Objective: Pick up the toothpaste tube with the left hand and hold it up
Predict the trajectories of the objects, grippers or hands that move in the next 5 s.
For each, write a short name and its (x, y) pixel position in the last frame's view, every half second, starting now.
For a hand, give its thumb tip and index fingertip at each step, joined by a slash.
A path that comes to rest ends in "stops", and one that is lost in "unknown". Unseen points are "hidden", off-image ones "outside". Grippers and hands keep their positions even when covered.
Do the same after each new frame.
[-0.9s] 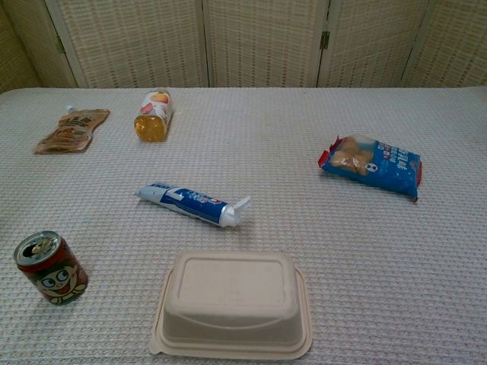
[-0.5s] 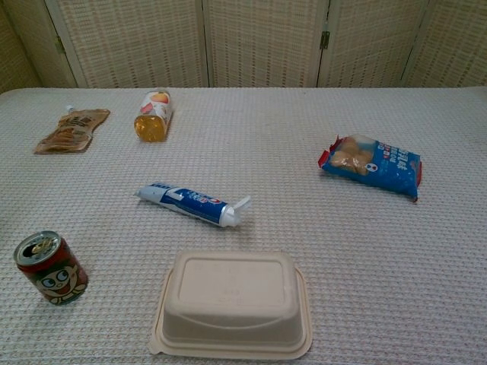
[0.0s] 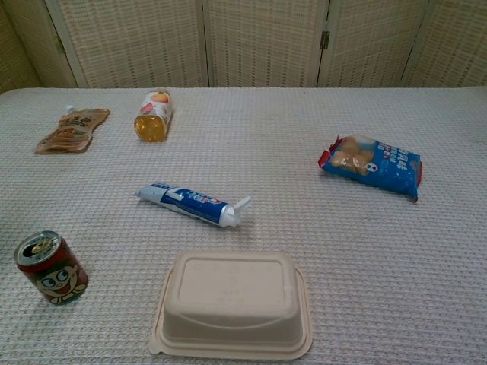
blue and white toothpaste tube: (193, 205) (193, 205) (193, 205) (193, 205) (192, 204) (192, 191) (213, 178) (227, 173) (227, 173) (224, 172) (221, 168)
left robot hand: outside (93, 161)/(128, 131) (148, 194)/(181, 165) (171, 207)/(193, 189) (177, 205)/(187, 192) (176, 198)/(182, 184) (196, 187)/(202, 170) (209, 183)/(215, 164) (209, 184)/(215, 165) (206, 182)/(211, 163) (202, 179)/(208, 159)
right robot hand: outside outside outside outside outside outside (371, 186)/(309, 112) (345, 192)/(286, 122) (331, 203)/(277, 138) (343, 211)/(291, 148) (346, 211)/(294, 143)

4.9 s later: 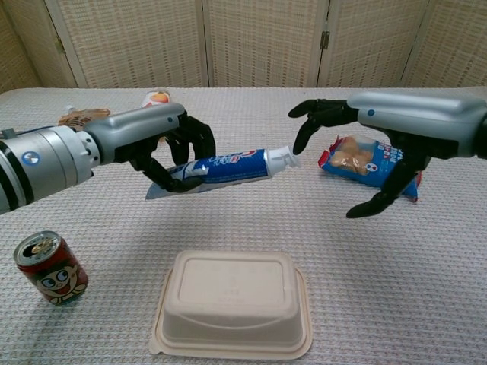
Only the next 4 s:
blue and white toothpaste tube: (221, 170) (221, 161) (240, 153) (247, 145) (246, 139) (245, 131) (242, 123) (225, 138) (186, 167)
left robot hand: (202, 180)/(208, 160) (202, 172)/(206, 152) (219, 167)/(222, 146) (225, 161)/(227, 139) (226, 155)/(227, 133) (225, 148)/(226, 127) (224, 141)/(223, 119) (208, 151)/(209, 131) (174, 174)/(178, 156)
right robot hand: (347, 215)/(295, 153) (341, 187)/(290, 82) (291, 119)/(259, 54) (265, 88)/(239, 42) (249, 76)/(229, 35) (243, 55)/(226, 19) (255, 20)/(236, 4) (325, 2)/(298, 0) (389, 0)/(358, 0)

